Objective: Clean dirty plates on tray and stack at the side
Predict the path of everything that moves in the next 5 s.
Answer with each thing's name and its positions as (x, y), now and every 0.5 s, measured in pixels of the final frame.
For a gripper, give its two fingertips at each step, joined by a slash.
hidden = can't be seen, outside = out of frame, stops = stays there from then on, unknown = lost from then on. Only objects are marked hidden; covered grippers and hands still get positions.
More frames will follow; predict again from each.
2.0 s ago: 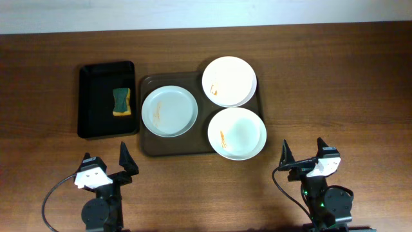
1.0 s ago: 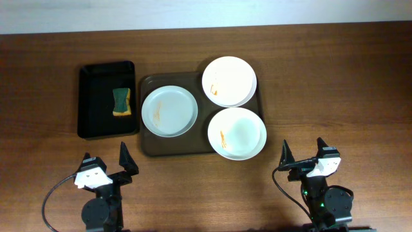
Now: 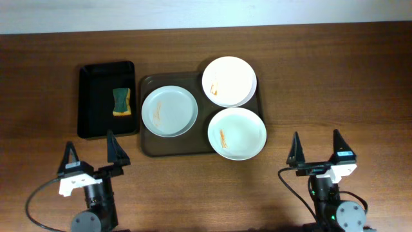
green and yellow sponge: (122, 102) (122, 102) (122, 102) (122, 102) (122, 102) (122, 102) (122, 102) (122, 102) (126, 99) (135, 91) (156, 100)
robot's left gripper: (72, 143)/(108, 133) (71, 90)/(111, 84) (92, 70)/(127, 68) (80, 72)/(115, 66) (77, 72)/(111, 65) (86, 77)/(116, 71) (119, 97)/(131, 94) (114, 101)/(131, 99) (126, 102)/(126, 102) (139, 88)/(139, 88) (155, 105)/(155, 105)
robot's right gripper: (296, 133)/(332, 130) (295, 107)/(335, 101) (250, 65)/(278, 56) (186, 76)/(208, 74) (192, 104)/(202, 105) (196, 107)/(196, 107) stops

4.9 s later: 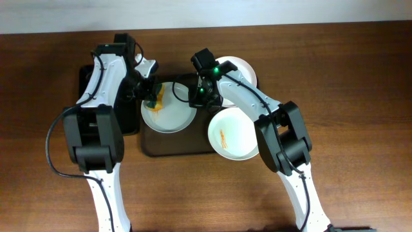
green and yellow sponge: (154, 98) (163, 107) (161, 94) (162, 97) (154, 117) (158, 113) (162, 111) (162, 118) (155, 99) (148, 78) (138, 74)
pale blue plate: (169, 107) (169, 103) (170, 103) (168, 107) (169, 111) (169, 110) (169, 110) (168, 111) (168, 110) (172, 108) (191, 102)
robot's left gripper: (156, 99)/(156, 99) (168, 118)/(168, 118) (161, 95)/(161, 95) (167, 95)/(167, 95) (152, 120)/(152, 120) (169, 97)/(169, 97) (175, 110)/(175, 110) (157, 108)/(157, 108) (162, 111)/(162, 111) (148, 81)/(148, 81) (133, 75)/(133, 75)
robot's right gripper: (194, 106)/(194, 106) (195, 106)/(195, 106) (195, 105)/(195, 105) (195, 105)/(195, 105) (194, 106)/(194, 106) (197, 103)/(197, 103) (194, 106)/(194, 106) (193, 106)/(193, 106) (193, 106)/(193, 106) (191, 108)/(192, 108) (228, 88)/(228, 88)

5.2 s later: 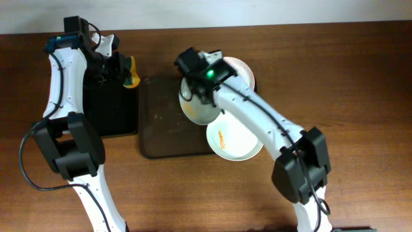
green and yellow sponge: (131, 72) (133, 73) (134, 73) (148, 71) (152, 70) stops
pale blue plate: (202, 98) (199, 95) (196, 93) (261, 88) (297, 97) stops
pale green plate: (236, 134) (236, 134) (236, 134) (236, 134) (236, 134) (236, 134) (236, 134) (236, 134) (229, 132) (201, 128) (177, 126)
robot's left gripper: (130, 75)/(130, 75) (130, 76)/(130, 76) (133, 76)/(133, 76) (149, 74)/(149, 74) stops
robot's right gripper: (223, 88)/(223, 88) (210, 85)/(211, 85) (217, 88)/(217, 88) (313, 79)/(313, 79) (320, 114)/(321, 114) (291, 98)/(302, 105) (261, 126)/(275, 129) (262, 132)/(268, 133) (257, 132)/(257, 132) (233, 133)/(233, 133) (208, 122)/(212, 123)

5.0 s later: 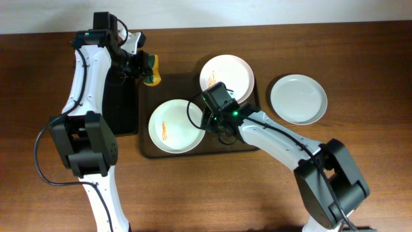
green and yellow sponge: (152, 70) (152, 69) (152, 70) (153, 73) (166, 96) (166, 100) (181, 114) (168, 89) (171, 101) (173, 114) (161, 118)
pale green plate: (177, 126) (176, 126) (176, 122) (178, 112) (179, 111) (180, 107) (180, 110) (181, 99) (179, 109) (174, 121) (168, 126)
robot's left gripper: (152, 73)/(152, 73) (152, 71)/(152, 71) (152, 71)/(152, 71) (152, 75)/(152, 75) (168, 101)/(168, 101) (161, 101)/(161, 101) (181, 116)/(181, 116) (162, 88)/(162, 88) (167, 114)/(167, 114) (176, 105)/(176, 105) (160, 128)/(160, 128)
robot's right gripper: (209, 122)/(210, 122) (197, 123)/(207, 124) (202, 121)/(203, 121) (204, 118)/(204, 118) (206, 117)/(206, 117) (204, 116)/(204, 116) (205, 116)/(205, 116) (203, 113)/(203, 113) (202, 127)/(203, 127) (201, 126)/(202, 126) (197, 130)/(197, 130)

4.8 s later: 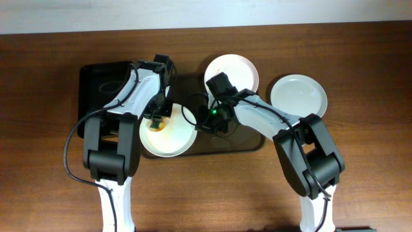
green and yellow sponge: (157, 120) (168, 114) (170, 112) (167, 105) (164, 116) (157, 114) (153, 103) (153, 86) (152, 70) stops
pale green plate: (168, 130) (169, 120) (168, 116) (167, 112) (167, 115) (167, 116) (172, 113) (187, 107) (201, 101) (204, 96) (204, 93)
robot's left gripper: (156, 122)/(156, 122) (173, 118)/(173, 118) (170, 114)/(170, 114) (174, 107)/(174, 107) (155, 124)/(155, 124) (170, 101)/(170, 101) (158, 119)/(158, 119) (162, 95)/(162, 95) (151, 68)/(151, 68) (151, 68)/(151, 68) (152, 73)/(152, 73)
robot's right gripper: (197, 129)/(197, 129) (197, 123)/(197, 123) (194, 115)/(197, 116) (195, 116)/(195, 116) (194, 117)/(194, 117) (195, 116)/(195, 116) (194, 117)/(194, 117) (194, 118)/(194, 118) (226, 101)/(226, 101) (226, 93)/(226, 93) (229, 90)/(229, 90)

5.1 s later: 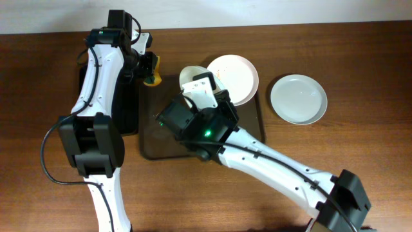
green and yellow sponge: (153, 71) (153, 71) (153, 71) (153, 70) (153, 70) (153, 70) (153, 70) (153, 70) (153, 70) (162, 75) (174, 81)
pale green plate: (204, 92) (271, 82) (304, 93) (299, 98) stops
pinkish white plate: (231, 80) (231, 80) (231, 80) (231, 80) (231, 80) (202, 108) (193, 116) (191, 117) (189, 118) (190, 111) (192, 102)
robot's left gripper: (152, 73)/(152, 73) (152, 73)/(152, 73) (152, 73)/(152, 73) (152, 72)/(152, 72) (152, 72)/(152, 72) (152, 72)/(152, 72) (152, 72)/(152, 72) (152, 72)/(152, 72) (152, 72)/(152, 72) (153, 73)/(153, 73) (178, 93)/(178, 93)
robot's right gripper: (226, 93)/(226, 93) (315, 87)/(315, 87) (329, 106)/(330, 106) (295, 89)/(306, 95) (242, 94)/(251, 100) (229, 117)/(229, 117) (214, 101)/(230, 98) (211, 109)/(224, 108) (206, 112)/(214, 114) (212, 108)/(212, 108) (218, 104)/(218, 104)

